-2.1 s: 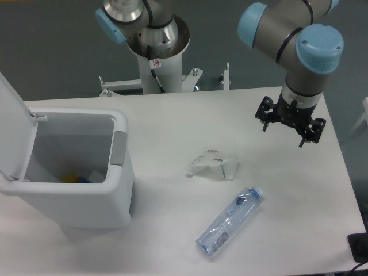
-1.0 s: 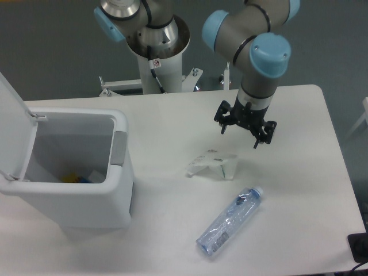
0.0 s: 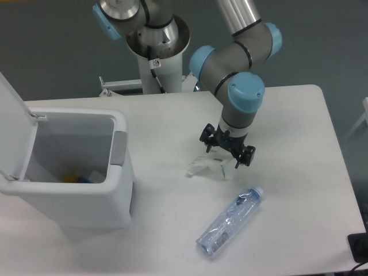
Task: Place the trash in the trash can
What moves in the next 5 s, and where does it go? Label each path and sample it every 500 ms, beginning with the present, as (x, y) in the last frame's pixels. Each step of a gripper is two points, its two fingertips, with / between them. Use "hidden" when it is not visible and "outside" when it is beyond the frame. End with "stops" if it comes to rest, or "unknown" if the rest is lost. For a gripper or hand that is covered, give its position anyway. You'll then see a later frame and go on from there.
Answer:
crumpled white wrapper: (213, 165) (209, 166) (216, 168) (221, 166) (206, 153) (165, 142) (110, 138) (95, 149) (91, 165) (88, 177) (88, 177)
gripper: (236, 165)/(209, 150) (217, 157)/(217, 156) (224, 158)/(224, 158) (226, 151)/(226, 151) (206, 137)/(206, 137) (161, 121)/(161, 121) (103, 116)/(103, 116) (106, 137)/(69, 111) (116, 141)/(78, 117) (229, 167)/(185, 152) (255, 186)/(215, 177)

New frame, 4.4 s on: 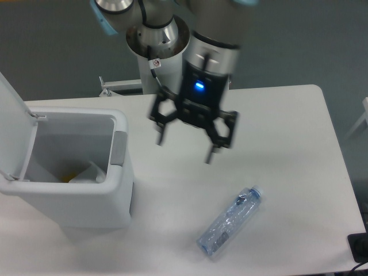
clear plastic bottle: (229, 222) (229, 222) (229, 222) (230, 222) (231, 223) (232, 223) (229, 224) (227, 225) (224, 227) (213, 199) (199, 163)
gripper: (211, 159)/(167, 142) (255, 181)/(213, 172) (261, 206)/(223, 196) (248, 220)/(214, 207) (240, 241)/(209, 225) (227, 246)/(198, 229) (226, 244)/(200, 229) (218, 240)/(208, 235) (225, 239)/(215, 234) (231, 233)/(218, 227) (205, 174)/(190, 164)

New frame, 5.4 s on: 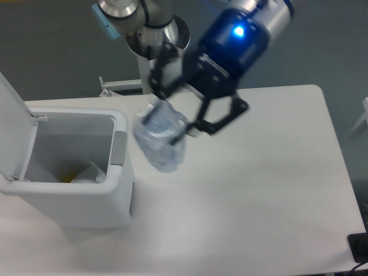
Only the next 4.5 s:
clear plastic bottle: (161, 137) (90, 129) (63, 142) (71, 172) (71, 179) stops
gripper: (159, 138)/(144, 126) (63, 119)/(50, 104) (39, 133)/(26, 115) (60, 146)/(34, 105) (132, 149)/(97, 112) (257, 149)/(213, 127) (313, 155)/(269, 149) (320, 148)/(279, 142) (312, 144)/(278, 130) (310, 147)/(277, 132)

